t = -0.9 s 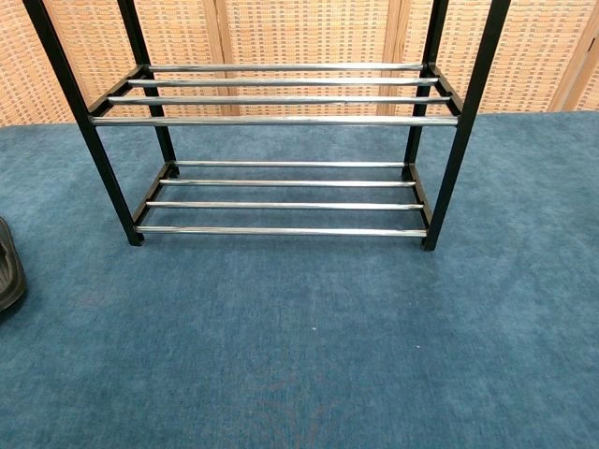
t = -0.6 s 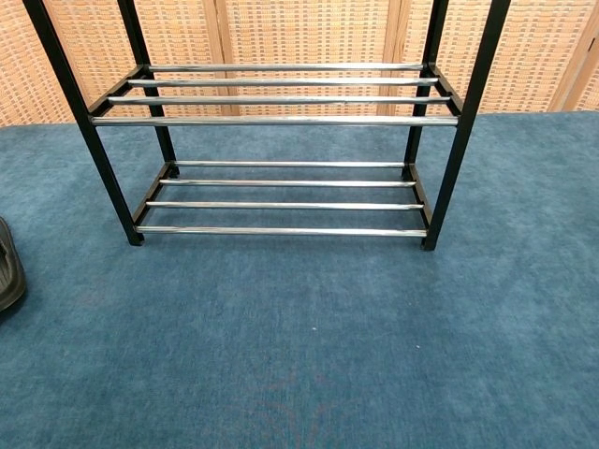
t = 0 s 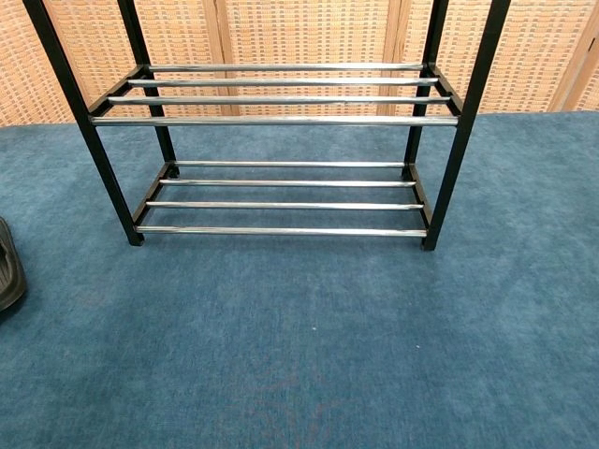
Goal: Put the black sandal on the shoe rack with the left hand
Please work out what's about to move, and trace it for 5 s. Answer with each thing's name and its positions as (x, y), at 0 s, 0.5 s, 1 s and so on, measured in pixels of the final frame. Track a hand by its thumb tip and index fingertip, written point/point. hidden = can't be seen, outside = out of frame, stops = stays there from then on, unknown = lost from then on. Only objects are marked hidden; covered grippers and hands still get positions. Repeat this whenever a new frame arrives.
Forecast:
black sandal: (2, 264) (2, 264) (2, 264) (1, 263) (0, 258) hidden (4, 264) (61, 220) (139, 153) (185, 75) (199, 64)
left robot hand: outside (0, 276)/(15, 239) (0, 285)/(41, 256) (0, 287)/(33, 268) (0, 283)/(20, 268) outside outside (0, 323)/(73, 296) (65, 229)/(159, 213) (119, 135)/(213, 123) (147, 122)/(231, 106)

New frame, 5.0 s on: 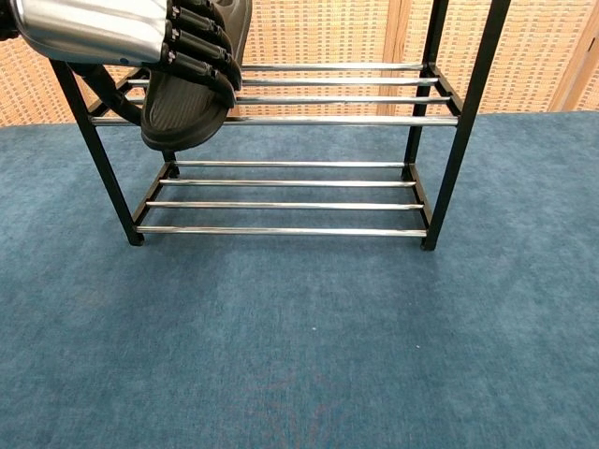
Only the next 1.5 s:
black sandal: (199, 64) (210, 75) stops
left robot hand: (147, 122)/(231, 106) (152, 116)/(241, 96) (103, 109)/(203, 74) outside

